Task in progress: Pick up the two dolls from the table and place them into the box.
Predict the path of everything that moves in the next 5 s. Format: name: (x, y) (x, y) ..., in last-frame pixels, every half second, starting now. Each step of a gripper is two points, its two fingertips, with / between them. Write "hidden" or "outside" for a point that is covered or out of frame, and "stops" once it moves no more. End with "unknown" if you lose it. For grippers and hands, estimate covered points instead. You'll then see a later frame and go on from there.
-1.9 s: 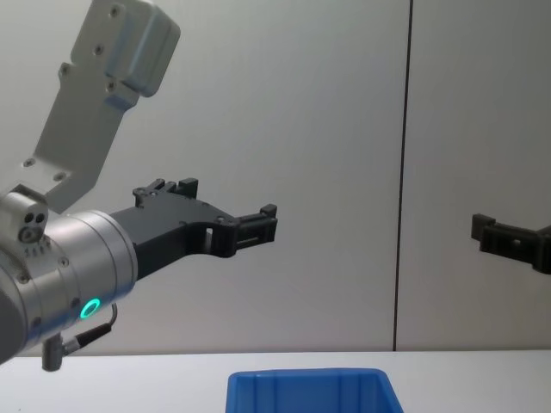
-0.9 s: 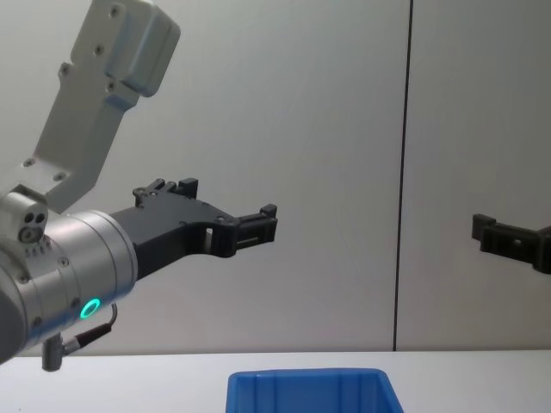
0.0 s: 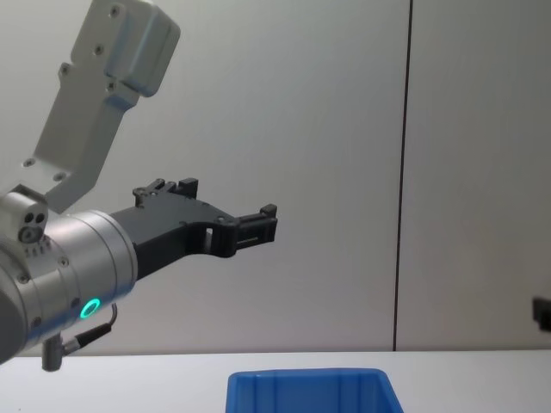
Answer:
tan animal doll: hidden hidden hidden hidden hidden (541, 407) (519, 379) (449, 368) hidden hidden hidden
right gripper: (537, 311)/(549, 297) (548, 377)/(549, 365) (546, 411)/(549, 398) outside outside outside (479, 352)/(514, 349) (426, 336)/(461, 332) (343, 318)/(381, 308) (339, 326)/(397, 312) outside

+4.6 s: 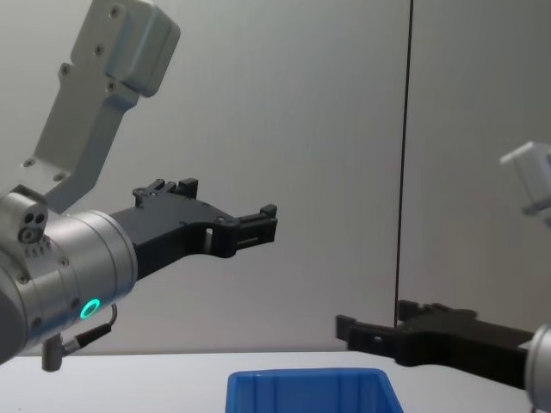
right gripper: (342, 328)/(404, 312) outside outside outside outside outside outside outside outside (335, 370)/(375, 352) (374, 342)/(429, 322)

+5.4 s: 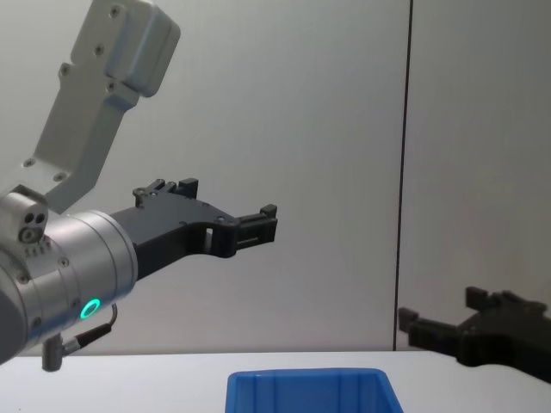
left gripper: (270, 222)/(191, 194) (255, 235)/(174, 213) (239, 249)/(158, 231) (223, 294)/(139, 285) (212, 351)/(131, 348) (201, 403)/(122, 401) outside outside outside outside outside
right gripper: (405, 320)/(472, 299) (422, 310)/(491, 290) (439, 300)/(510, 281) stops

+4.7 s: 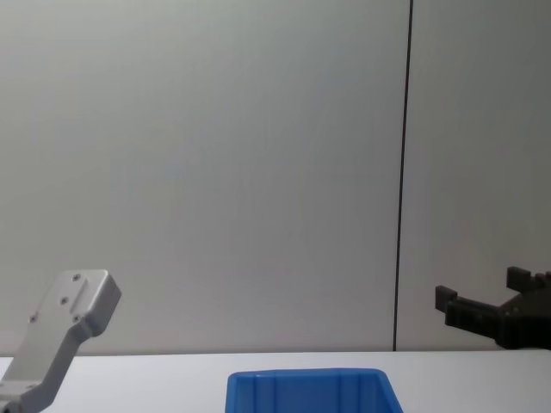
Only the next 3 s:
brown animal doll: hidden hidden (163, 368) (223, 344) (282, 320) hidden hidden
left gripper: outside outside (182, 373)/(156, 367) (239, 327)/(204, 319) (297, 281)/(253, 272) (332, 287)/(265, 271) (288, 282)/(219, 257)

